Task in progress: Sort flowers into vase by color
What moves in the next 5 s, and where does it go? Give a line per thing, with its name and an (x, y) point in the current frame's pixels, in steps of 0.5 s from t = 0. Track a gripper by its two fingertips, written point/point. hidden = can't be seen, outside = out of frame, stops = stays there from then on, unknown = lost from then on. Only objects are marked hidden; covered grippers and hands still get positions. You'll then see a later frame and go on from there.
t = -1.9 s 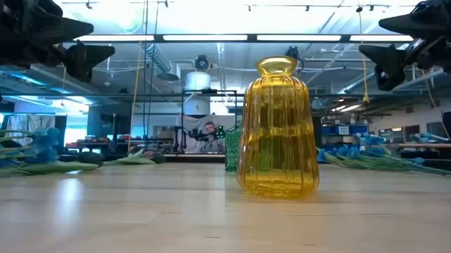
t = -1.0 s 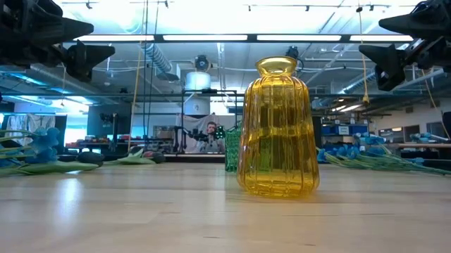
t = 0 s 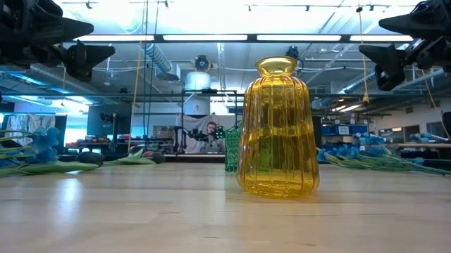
robot's left gripper: (113, 51)/(91, 31) (113, 51)/(91, 31) (113, 51)/(91, 31) (113, 51)/(91, 31) (113, 51)/(91, 31) (113, 51)/(91, 31) (113, 51)/(91, 31) (114, 51)/(92, 30) (112, 57)/(93, 21) (112, 50)/(95, 9) (113, 52)/(103, 12)

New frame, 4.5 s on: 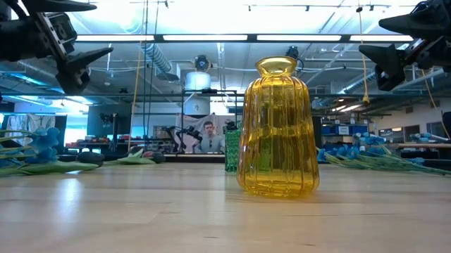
robot's left gripper: (112, 50)/(95, 9) (113, 52)/(103, 12) (118, 51)/(112, 15) (118, 49)/(120, 15) (111, 48)/(120, 19) (110, 48)/(113, 28) (111, 77)/(118, 68) (111, 107)/(123, 102) (113, 131)/(127, 128) (114, 151)/(129, 150) (119, 155)/(131, 155)

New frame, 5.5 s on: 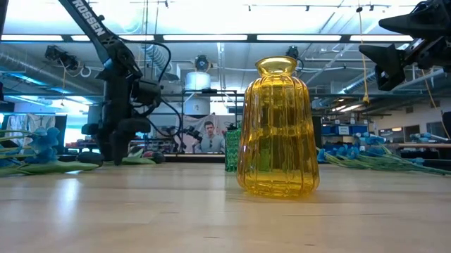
black tulip with green stem: (133, 160) (133, 160) (133, 160) (133, 160) (131, 159) (137, 154) (142, 151) (148, 148) (153, 145) (186, 108) (209, 70)
robot's left gripper: (109, 164)/(118, 165) (116, 163)/(124, 163) (117, 163)/(124, 163) (120, 163)/(121, 163) (118, 163)/(119, 163) (129, 157)/(130, 157) (131, 154)/(133, 154) (133, 154)/(133, 154) (152, 145)/(153, 144) (194, 108)/(194, 107) (222, 61)/(222, 60)

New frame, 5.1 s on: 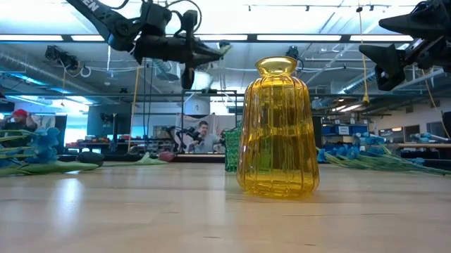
black tulip with green stem: (213, 63) (228, 57) (243, 69) (247, 66) (247, 71) (249, 77) (251, 85) (250, 91) (250, 97) (251, 105) (250, 115)
robot's left gripper: (224, 56)/(224, 56) (227, 51)/(227, 51) (244, 69)/(245, 68) (247, 67)/(247, 67) (250, 71)/(251, 71) (255, 73)/(255, 73) (254, 84)/(255, 83) (252, 92)/(253, 92) (250, 98)/(251, 98) (246, 103)/(251, 101) (245, 104)/(251, 100)

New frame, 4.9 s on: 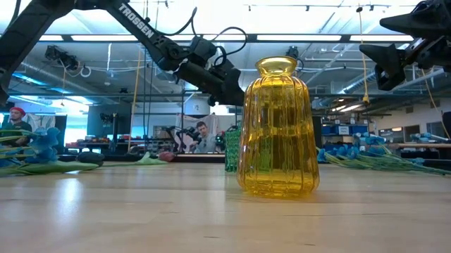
robot's left gripper: (245, 104)/(251, 100) (232, 100)/(237, 96) (207, 92)/(213, 87) (198, 68)/(204, 59) (185, 35)/(192, 24) (171, 19)/(176, 3) (143, 39)/(141, 18) (136, 57)/(131, 35) (137, 51)/(128, 30) (127, 76)/(110, 59) (122, 83)/(101, 67)
robot's right gripper: (380, 25)/(360, 48) (380, 25)/(360, 48) (380, 25)/(360, 48) (380, 25)/(360, 48) (380, 25)/(360, 48) (380, 25)/(360, 48) (379, 24)/(360, 48) (367, 33)/(354, 55) outside/(363, 13) (364, 7)/(357, 31) (348, 30)/(346, 50)

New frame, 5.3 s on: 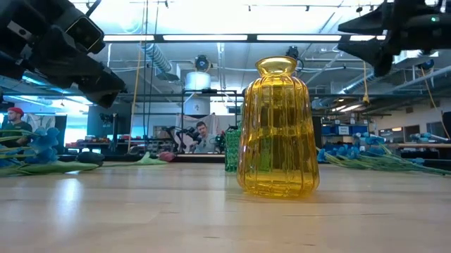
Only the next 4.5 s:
blue flower sprig: (368, 157) (368, 157) (368, 157) (368, 157) (368, 157) (367, 157) (367, 157) (363, 156) (342, 135) (319, 105)
robot's left gripper: (122, 86)/(101, 70) (124, 82)/(103, 65) (124, 77)/(103, 60) (126, 78)/(105, 61) (126, 78)/(105, 61) (126, 78)/(105, 61) (126, 78)/(105, 61) (126, 78)/(106, 62) (131, 80)/(114, 65) (137, 70)/(121, 54)
robot's right gripper: (337, 29)/(337, 46) (313, 67)/(318, 74) (334, 96)/(344, 100) (375, 114)/(395, 113) (377, 144)/(398, 143) (393, 163)/(416, 161) (383, 170)/(404, 171) (392, 170)/(395, 170) (359, 151)/(360, 151) (300, 70)/(300, 71)

